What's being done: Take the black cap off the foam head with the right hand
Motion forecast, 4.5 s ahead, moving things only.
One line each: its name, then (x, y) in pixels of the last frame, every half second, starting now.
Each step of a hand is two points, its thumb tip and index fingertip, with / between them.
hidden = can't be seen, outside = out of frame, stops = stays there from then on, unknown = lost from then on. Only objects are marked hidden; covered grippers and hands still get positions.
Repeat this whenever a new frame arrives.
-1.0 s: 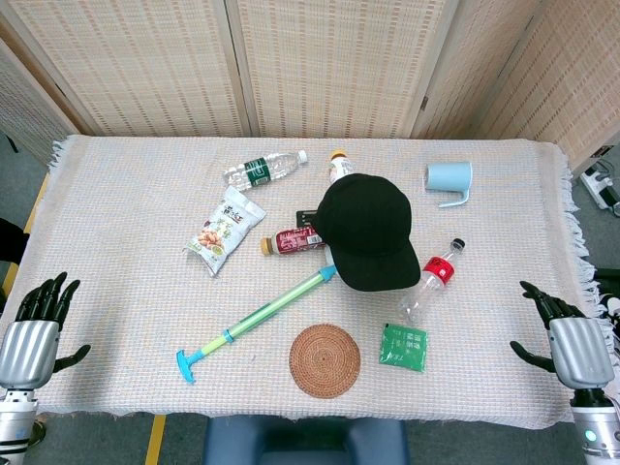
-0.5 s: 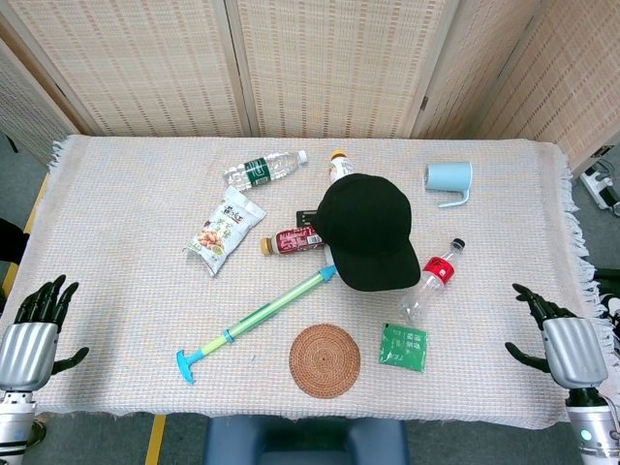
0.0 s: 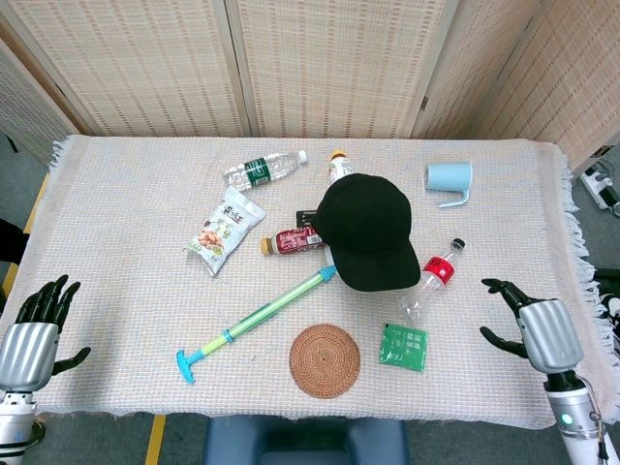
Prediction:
black cap: (366, 232) (366, 232) (366, 231) (364, 224) (367, 200) (384, 171) (446, 176) (448, 212) (445, 220) (446, 220)
clear bottle with red label: (429, 283) (429, 283) (429, 283) (429, 283) (429, 283) (429, 283) (429, 283) (431, 286) (443, 298) (443, 299)
left robot hand: (89, 349)/(78, 283) (86, 349)/(75, 283) (85, 350)/(72, 284) (85, 351)/(72, 284) (90, 350)/(79, 283) (96, 349)/(86, 282) (102, 352)/(94, 284) (103, 357)/(95, 289) (103, 356)/(95, 288) (97, 353)/(88, 286)
right robot hand: (481, 328)/(482, 281) (431, 305)/(430, 261) (398, 293)/(399, 257) (390, 274)/(393, 251) (403, 231)/(406, 218) (407, 187)/(413, 171) (461, 197)/(468, 171) (457, 219)/(455, 198) (450, 228)/(451, 197) (485, 284)/(488, 218)

